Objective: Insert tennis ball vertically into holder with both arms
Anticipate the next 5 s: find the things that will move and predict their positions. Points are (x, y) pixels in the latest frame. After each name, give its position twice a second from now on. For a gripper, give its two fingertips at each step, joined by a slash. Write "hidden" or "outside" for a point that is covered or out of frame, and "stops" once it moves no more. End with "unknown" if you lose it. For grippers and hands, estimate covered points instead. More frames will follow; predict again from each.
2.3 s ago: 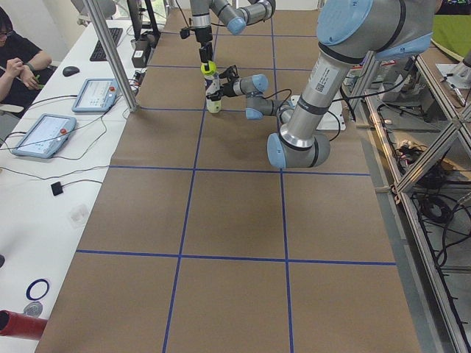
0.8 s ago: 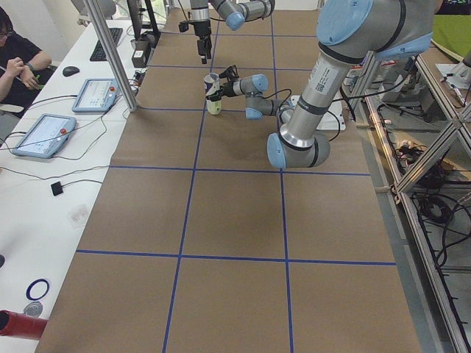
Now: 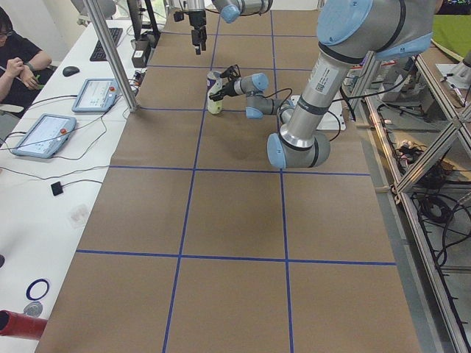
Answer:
robot's left gripper: (210, 97)/(220, 89) (212, 95)/(221, 87) (212, 95)/(221, 87) (210, 98)/(220, 89) (210, 100)/(220, 92) (213, 106)/(223, 98) (223, 108)/(233, 100) (237, 111)/(248, 103) (215, 125)/(226, 114) (189, 153)/(198, 138) (164, 197)/(173, 176)
robot's right gripper: (198, 55)/(203, 51) (196, 51)/(201, 48) (196, 51)/(201, 48) (196, 51)/(201, 48) (196, 51)/(201, 48) (195, 50)/(200, 46) (194, 47)/(199, 44) (191, 39)/(197, 37) (193, 30)/(196, 27) (200, 23)/(200, 19) (211, 21)/(211, 16)

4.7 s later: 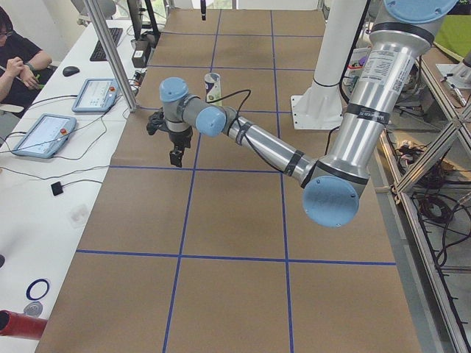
robot's left gripper: (179, 167)/(188, 149) (160, 213)/(169, 191) (159, 234)/(168, 210) (158, 236)/(166, 212) (158, 237)/(166, 213) (161, 241)/(168, 216) (175, 239)/(181, 214) (182, 244)/(187, 218) (183, 248)/(187, 222) (186, 251)/(189, 224) (185, 253)/(189, 226)
robot's right gripper: (204, 21)/(204, 17) (213, 22)/(214, 16) (218, 16)/(219, 11) (224, 8)/(224, 3) (226, 3)/outside (227, 3)/outside (226, 3)/outside (226, 3)/outside (226, 3)/outside (227, 3)/outside (230, 5)/outside

